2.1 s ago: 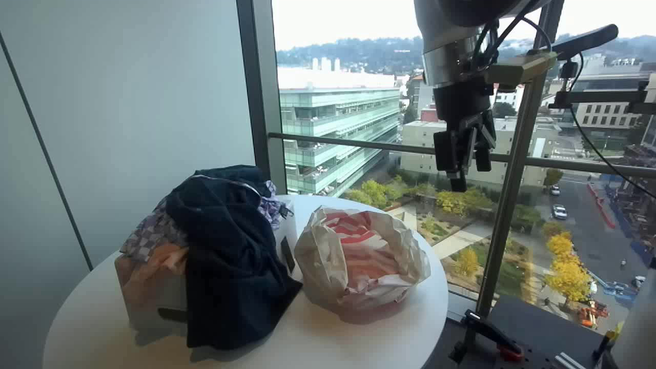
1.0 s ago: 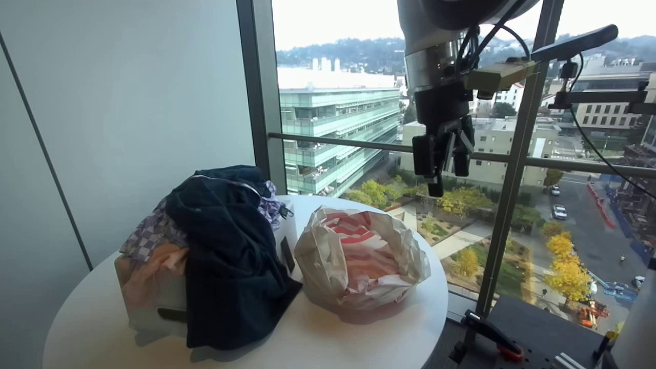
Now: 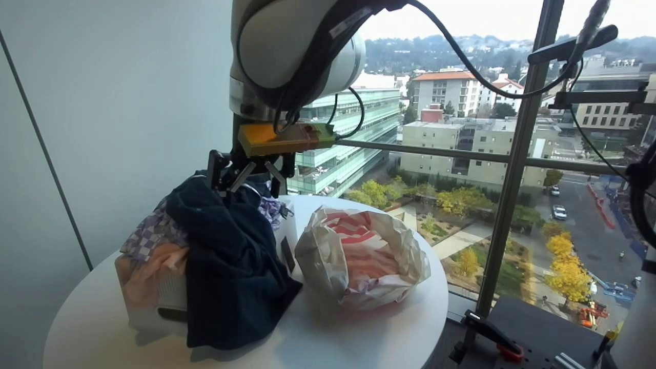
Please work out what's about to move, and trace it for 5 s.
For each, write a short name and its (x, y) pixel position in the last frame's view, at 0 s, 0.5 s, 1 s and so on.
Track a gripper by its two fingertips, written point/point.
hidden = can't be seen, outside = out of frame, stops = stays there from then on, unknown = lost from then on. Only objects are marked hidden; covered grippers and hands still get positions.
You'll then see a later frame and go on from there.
gripper: (272, 195)/(229, 204) (248, 199)/(204, 210) (242, 210)/(206, 220) (230, 221)/(218, 225) (232, 206)/(224, 208) (251, 159)/(243, 160) (263, 192)/(236, 203) (253, 204)/(216, 221) (243, 221)/(202, 236) (237, 233)/(215, 242) (231, 241)/(226, 242)

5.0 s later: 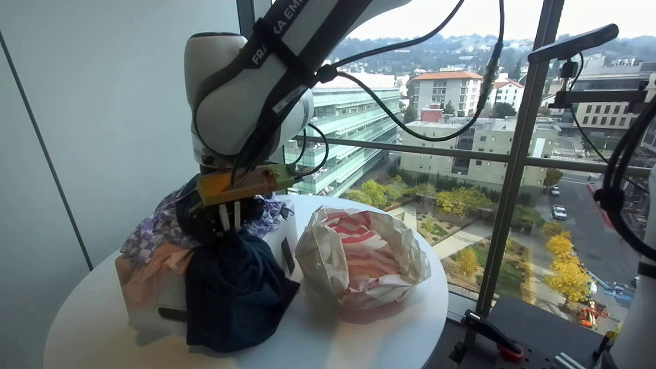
dark navy garment: (235, 270) (248, 226) (261, 182) (307, 128) (352, 119) (374, 154) (373, 190) (360, 205) (352, 222) (353, 238) (357, 252)
purple checkered garment: (201, 220) (201, 219) (201, 217) (207, 215) (219, 213) (221, 216) stops
gripper: (231, 241)/(226, 242) (240, 175)/(235, 175) (272, 101)/(267, 100) (315, 46)/(311, 44) (368, 36)/(363, 34) (385, 75)/(381, 73) (380, 119)/(376, 118) (358, 140)/(354, 139) (350, 170)/(347, 168) (356, 193)/(352, 192) (369, 236)/(365, 236)

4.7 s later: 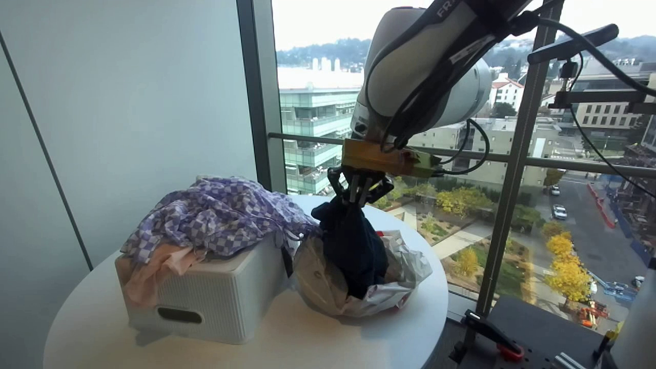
dark navy garment: (353, 246) (360, 258) (361, 263) (355, 263) (349, 261) stops
gripper: (352, 214)/(348, 214) (380, 246)/(376, 246) (379, 249)/(375, 249) (365, 266)/(362, 266) (366, 257)/(349, 258) (371, 218)/(337, 223) (365, 212)/(333, 215) (357, 218)/(328, 218) (348, 227)/(320, 225) (340, 240)/(319, 238) (328, 243)/(323, 243)

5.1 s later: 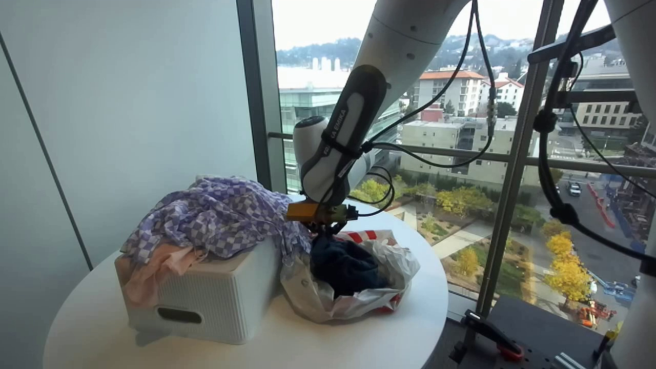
dark navy garment: (346, 264) (353, 265) (357, 272) (357, 272) (356, 276) (355, 278) (353, 276) stops
gripper: (328, 242)/(326, 242) (346, 222)/(344, 223) (355, 212)/(352, 212) (365, 227)/(362, 227) (358, 257)/(355, 258) (355, 281)/(352, 281) (363, 273)/(346, 277) (392, 255)/(356, 264) (414, 248)/(379, 259) (419, 238)/(383, 246) (425, 241)/(389, 248)

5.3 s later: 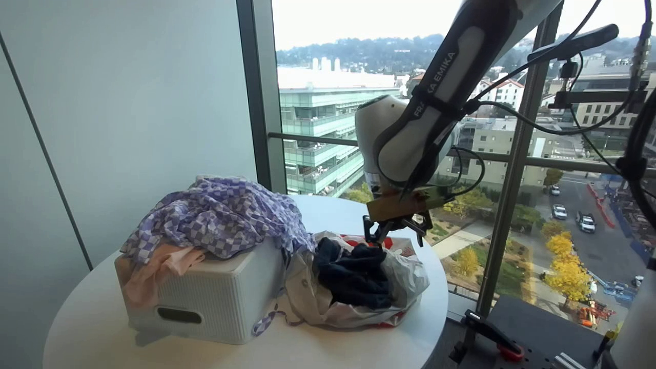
dark navy garment: (353, 274) (353, 274) (353, 274) (353, 274) (353, 274) (357, 271) (362, 263) (363, 252) (358, 245) (352, 240) (350, 241)
white and red plastic bag: (355, 281) (355, 281) (355, 281) (355, 281) (355, 281) (360, 277) (368, 265) (369, 250) (361, 242) (351, 237) (345, 238)
gripper: (419, 244)/(383, 252) (415, 251)/(382, 260) (399, 252)/(367, 262) (403, 251)/(372, 262) (394, 259)/(379, 264) (400, 255)/(399, 256) (406, 225)/(404, 226) (404, 193)/(401, 194) (383, 165)/(383, 165) (359, 166)/(358, 167) (349, 176)/(349, 176)

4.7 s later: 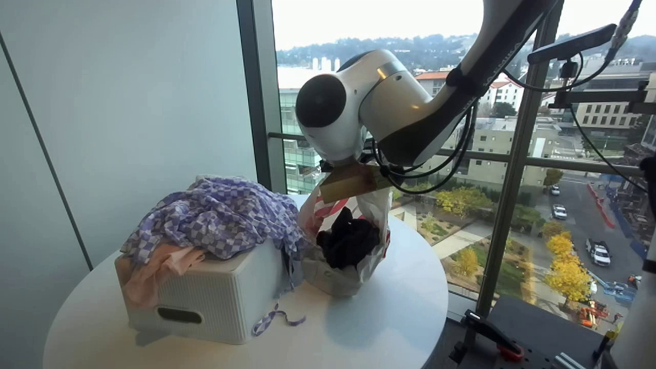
dark navy garment: (348, 240) (351, 242) (356, 244) (360, 245) stops
white and red plastic bag: (345, 237) (345, 239) (352, 239) (361, 237) stops
gripper: (350, 168)/(349, 168) (355, 180)/(351, 181) (359, 187)/(335, 186) (361, 172)/(327, 167) (328, 162)/(291, 158) (286, 165)/(246, 162) (264, 195)/(224, 197) (266, 204)/(232, 210) (255, 215)/(242, 218) (257, 187)/(251, 188) (261, 141)/(255, 141)

